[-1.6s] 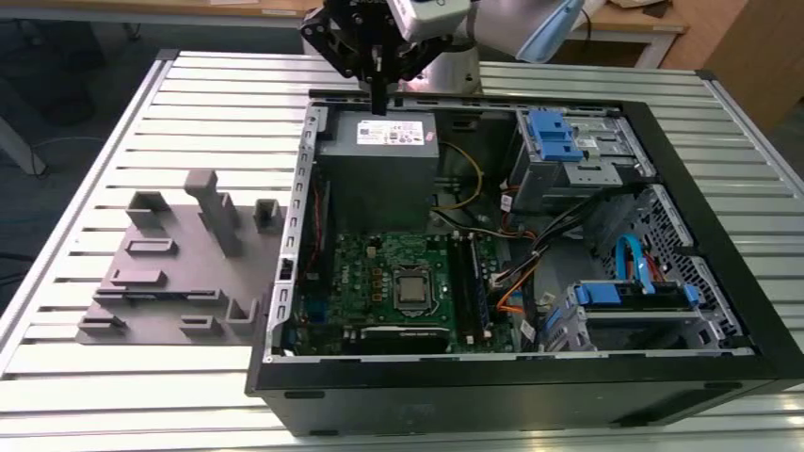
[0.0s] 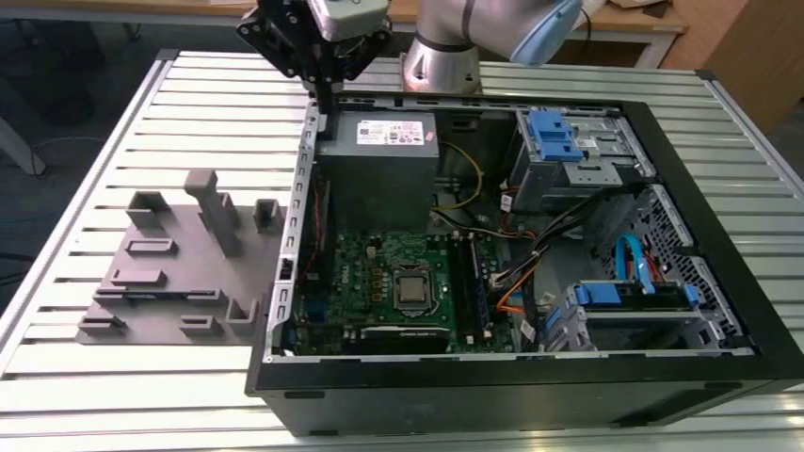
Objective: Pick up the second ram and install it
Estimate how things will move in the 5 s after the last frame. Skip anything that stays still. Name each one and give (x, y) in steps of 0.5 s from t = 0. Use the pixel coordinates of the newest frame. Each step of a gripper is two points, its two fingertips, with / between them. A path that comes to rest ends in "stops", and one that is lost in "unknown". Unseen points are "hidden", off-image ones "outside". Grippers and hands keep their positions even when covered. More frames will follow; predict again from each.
gripper: (328, 110)/(328, 110) (307, 110)/(307, 110) (284, 110)/(284, 110) (264, 111)/(264, 111) (245, 113)/(245, 113) (230, 115)/(230, 115) (215, 118)/(215, 118) (203, 122)/(203, 122) (192, 127)/(192, 127) (183, 130)/(183, 130) (177, 134)/(177, 134)

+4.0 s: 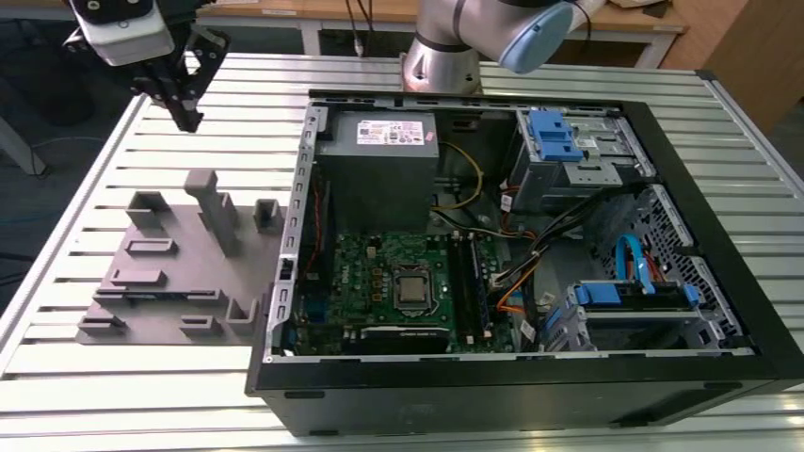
gripper: (192, 127)/(192, 127) (183, 130)/(183, 130) (177, 134)/(177, 134) (170, 138)/(170, 138) (166, 143)/(166, 143) (162, 148)/(162, 148) (157, 158)/(157, 158) (147, 169)/(147, 169) (138, 177)/(138, 177) (131, 185)/(131, 185) (127, 190)/(127, 190)

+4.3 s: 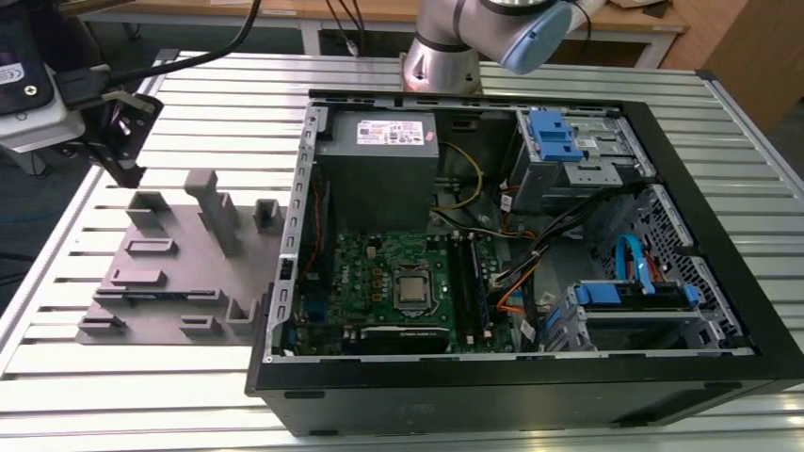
gripper: (133, 182)/(133, 182) (128, 188)/(128, 188) (125, 193)/(125, 193) (122, 198)/(122, 198) (120, 203)/(120, 203) (119, 208)/(119, 208) (119, 214)/(119, 214) (118, 223)/(118, 223) (119, 236)/(119, 236) (122, 244)/(122, 244) (126, 249)/(126, 249)

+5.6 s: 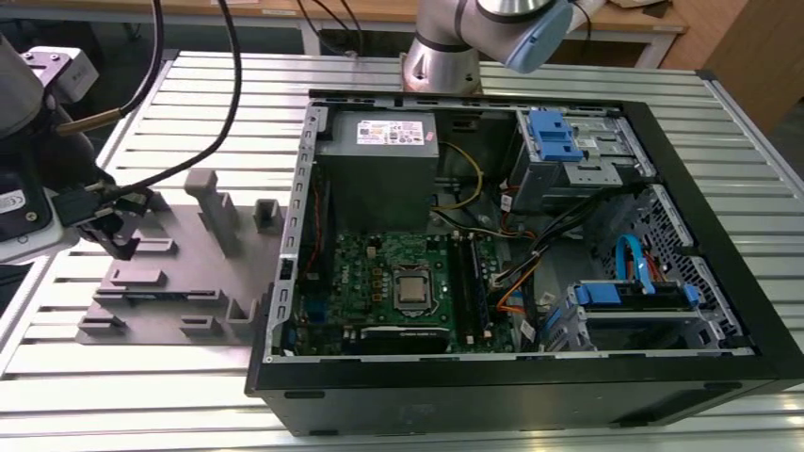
gripper: (129, 253)/(129, 253) (131, 256)/(131, 256) (133, 259)/(133, 259) (135, 261)/(135, 261) (137, 263)/(137, 263) (139, 266)/(139, 266) (141, 268)/(141, 268) (143, 270)/(143, 270) (144, 272)/(144, 272) (148, 276)/(148, 276) (150, 279)/(150, 279)

